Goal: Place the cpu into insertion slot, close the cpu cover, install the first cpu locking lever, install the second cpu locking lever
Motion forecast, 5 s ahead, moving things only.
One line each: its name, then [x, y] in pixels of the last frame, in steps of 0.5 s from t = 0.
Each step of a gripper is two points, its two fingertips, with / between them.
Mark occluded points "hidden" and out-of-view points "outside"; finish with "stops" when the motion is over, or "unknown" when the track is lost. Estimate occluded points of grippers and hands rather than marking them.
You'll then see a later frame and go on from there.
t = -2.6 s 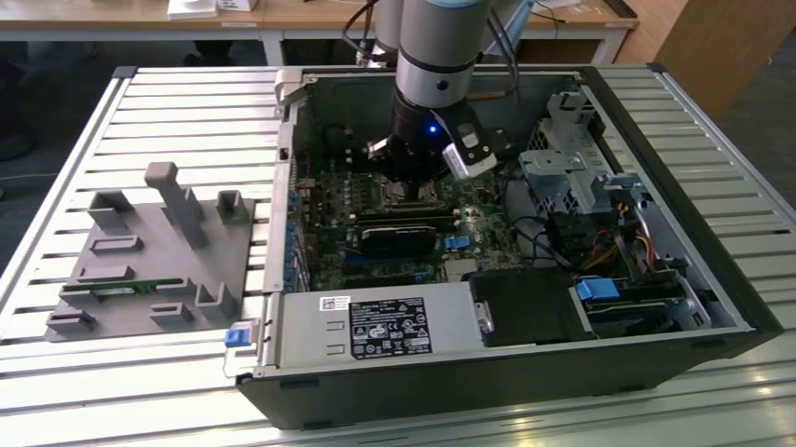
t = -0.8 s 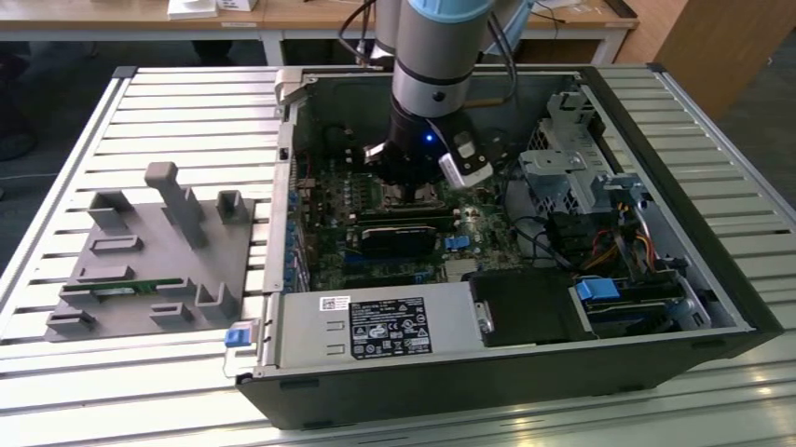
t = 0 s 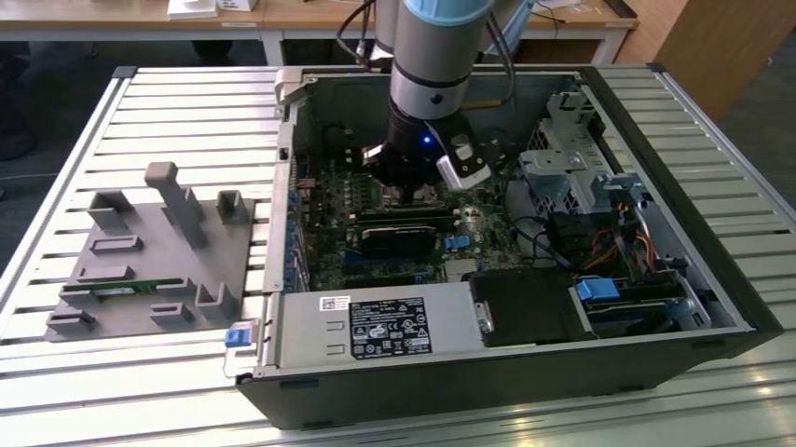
gripper: [405, 206]/[404, 206] [404, 206]/[403, 206] [404, 209]/[402, 209] [403, 210]/[402, 210] [399, 210]/[398, 210] [393, 210]/[392, 210] stops

